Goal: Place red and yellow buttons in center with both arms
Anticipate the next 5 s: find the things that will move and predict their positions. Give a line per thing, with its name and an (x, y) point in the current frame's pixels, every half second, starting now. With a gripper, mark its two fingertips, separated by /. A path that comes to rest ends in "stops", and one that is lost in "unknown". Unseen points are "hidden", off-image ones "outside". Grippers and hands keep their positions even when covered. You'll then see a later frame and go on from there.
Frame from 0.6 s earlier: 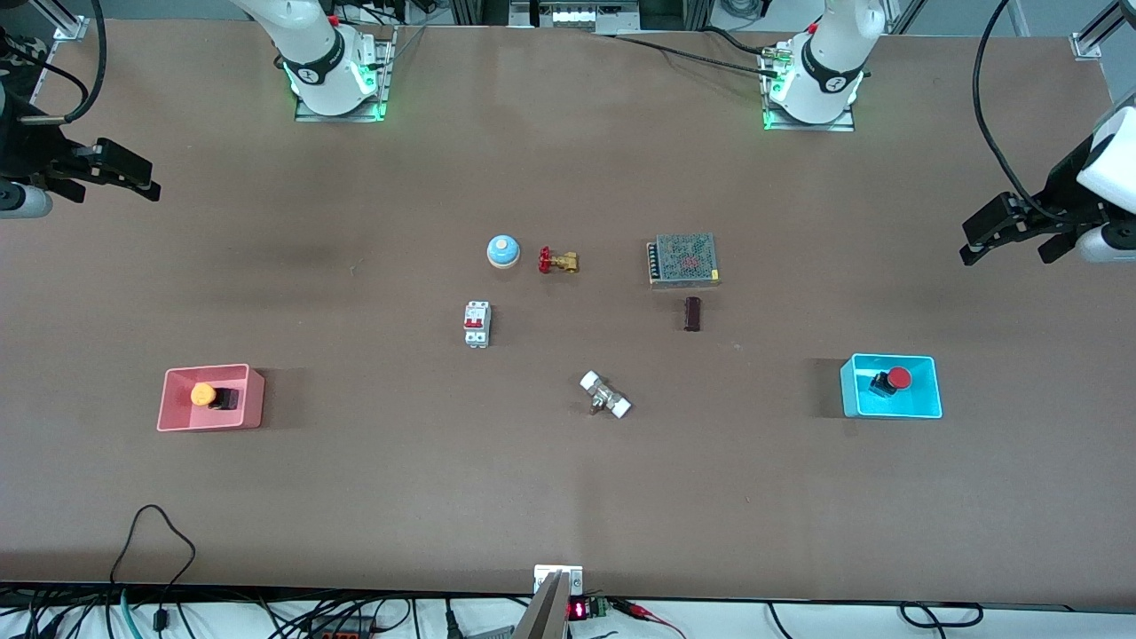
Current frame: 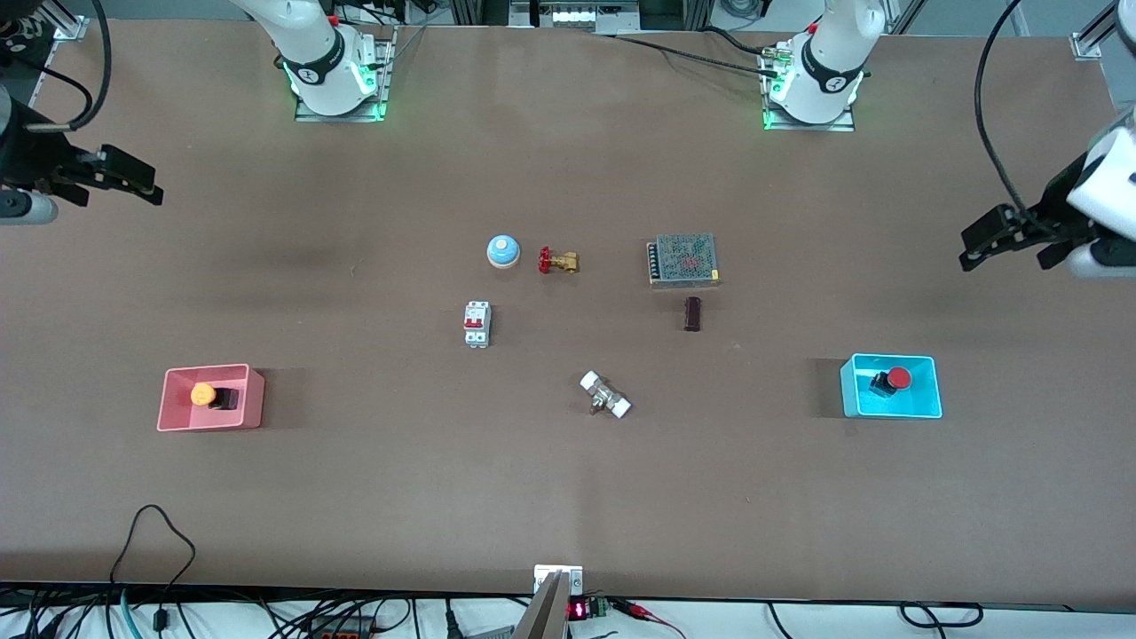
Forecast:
yellow push button: (213, 396) (213, 396) (213, 396) (213, 396) (213, 396) (213, 396) (193, 388) (183, 379) (269, 368) (356, 358) (387, 355)
red push button: (891, 380) (891, 380) (891, 380) (891, 380) (891, 380) (891, 380) (880, 374) (863, 367) (799, 362) (734, 356) (719, 355)
robot's left gripper: (963, 266)/(1035, 265) (931, 331)/(993, 328) (901, 375)/(954, 371) (878, 388)/(927, 384) (873, 381)/(910, 378) (882, 383)/(903, 381) (906, 379)/(929, 377) (851, 365)/(874, 363) (767, 360)/(789, 356) (715, 356)/(735, 351) (709, 360)/(737, 353)
robot's right gripper: (89, 202)/(157, 201) (133, 297)/(195, 297) (149, 366)/(206, 365) (167, 391)/(221, 387) (175, 396)/(227, 391) (187, 398)/(228, 394) (191, 405)/(211, 402) (166, 384)/(188, 380) (278, 365)/(300, 359) (358, 360)/(378, 354) (376, 356)/(395, 352)

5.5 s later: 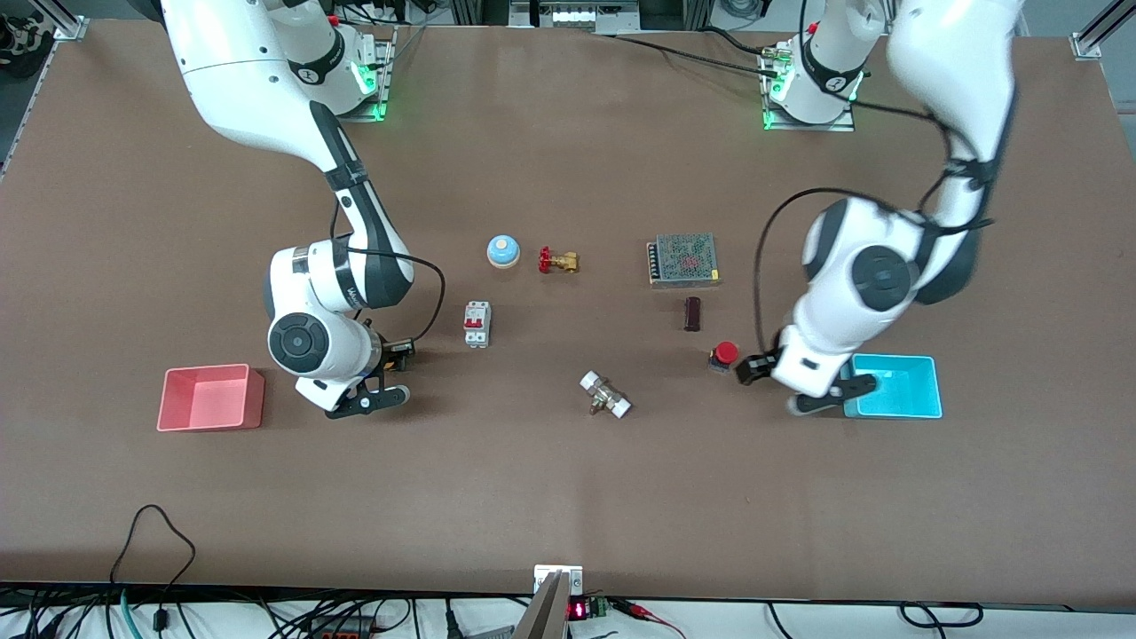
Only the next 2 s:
robot's left gripper: (748, 379)/(793, 365) (829, 362)/(883, 351) (903, 312)/(966, 309) (960, 275)/(1030, 277) (994, 246)/(1070, 247)
robot's right gripper: (378, 360)/(397, 356) (357, 367)/(403, 359) (281, 326)/(340, 319) (142, 287)/(205, 287) (97, 238)/(168, 237)

